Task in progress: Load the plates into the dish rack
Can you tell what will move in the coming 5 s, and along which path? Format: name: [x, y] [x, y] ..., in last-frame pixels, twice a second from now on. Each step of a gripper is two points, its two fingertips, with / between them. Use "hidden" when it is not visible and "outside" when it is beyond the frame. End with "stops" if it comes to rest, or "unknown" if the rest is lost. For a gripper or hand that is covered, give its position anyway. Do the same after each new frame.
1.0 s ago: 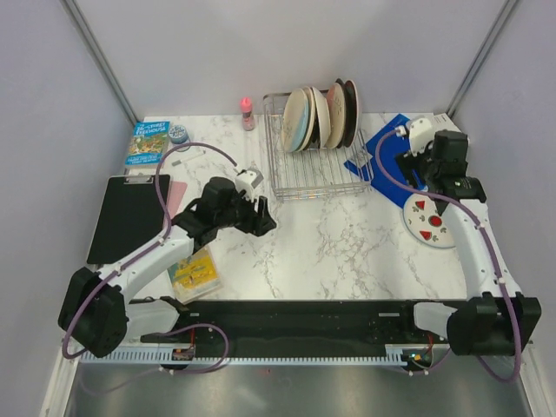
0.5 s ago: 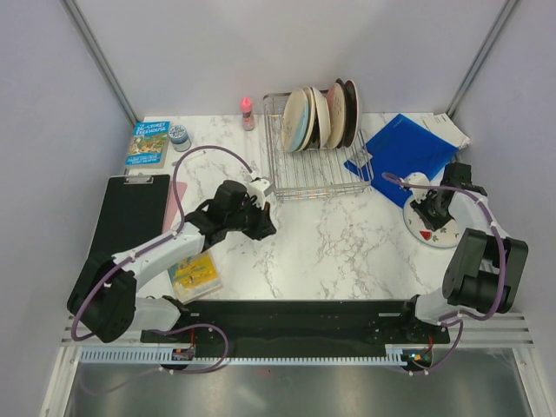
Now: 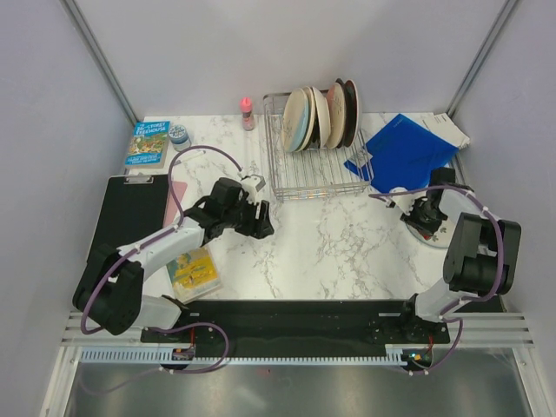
white plate with watermelon pattern: [433, 220] [406, 246] [364, 248] [331, 248] [321, 247] [320, 251] [320, 256] [326, 247] [309, 188] [288, 135] [279, 105]
robot's left gripper: [258, 225]/[273, 230] [255, 224]/[270, 229] [245, 225]/[261, 227] [243, 237]/[260, 236] [265, 249]/[279, 246] [290, 249]/[293, 248] [291, 255]/[291, 255] [293, 253]/[296, 252] [260, 214]/[274, 222] [235, 200]/[258, 208] [226, 196]/[249, 202]
robot's right gripper: [420, 235]/[422, 229] [377, 250]/[377, 243] [335, 255]/[334, 248] [286, 244]/[286, 235] [338, 210]/[353, 204] [348, 240]/[361, 243] [336, 251]/[344, 257] [339, 254]/[340, 255] [331, 192]/[333, 191] [301, 103]/[305, 102] [292, 110]/[295, 109]

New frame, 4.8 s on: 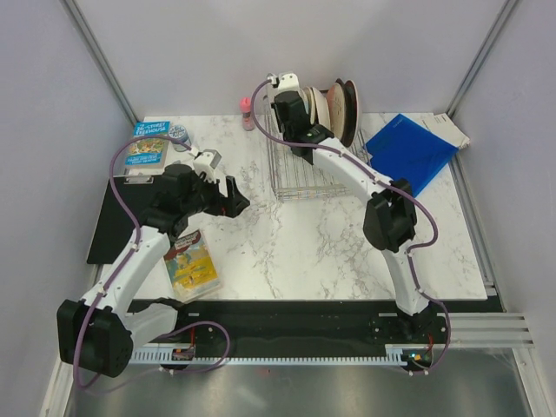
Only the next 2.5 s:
white plate with watermelon pattern: [277, 108] [282, 100] [280, 111] [281, 121] stops
robot's left gripper: [225, 196]/[248, 201] [226, 200]/[249, 205] [227, 202]/[249, 206] [228, 203]/[250, 208] [223, 198]/[246, 203] [210, 168]/[237, 174]
robot's right gripper: [290, 112]/[293, 112] [294, 104]/[298, 103] [289, 117]/[292, 116] [283, 126]/[291, 125] [276, 113]/[303, 107] [327, 122]/[357, 115]

